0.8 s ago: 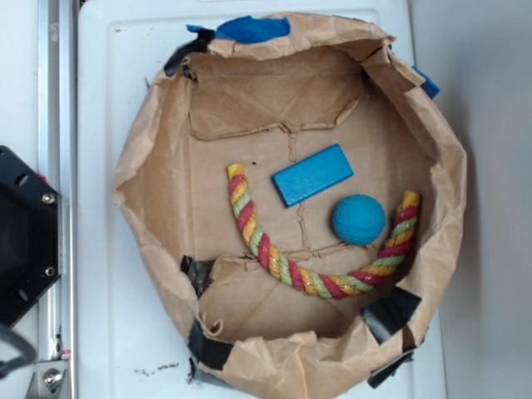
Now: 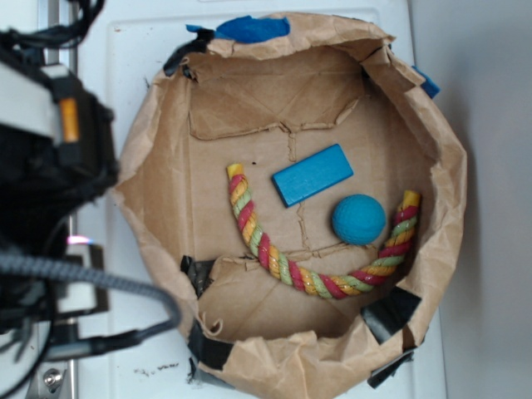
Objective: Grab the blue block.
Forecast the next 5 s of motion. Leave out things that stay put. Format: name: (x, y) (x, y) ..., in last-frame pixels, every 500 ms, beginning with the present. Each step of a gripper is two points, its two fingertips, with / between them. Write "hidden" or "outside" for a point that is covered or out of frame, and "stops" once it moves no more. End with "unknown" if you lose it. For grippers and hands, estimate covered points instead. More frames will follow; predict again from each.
blue rectangular block: (313, 175) (313, 175) (313, 175) (313, 175) (313, 175) hidden hidden hidden (313, 175) (300, 172) (278, 169)
robot's right gripper: (86, 162)/(90, 295) (167, 160)/(166, 298) (167, 161)/(166, 298) (219, 172)/(220, 289) (267, 160)/(270, 251) (290, 173)/(298, 251) (294, 190)/(317, 260) (296, 190)/(318, 257) (298, 196)/(316, 255) (295, 199)/(310, 254) (240, 182)/(244, 246)

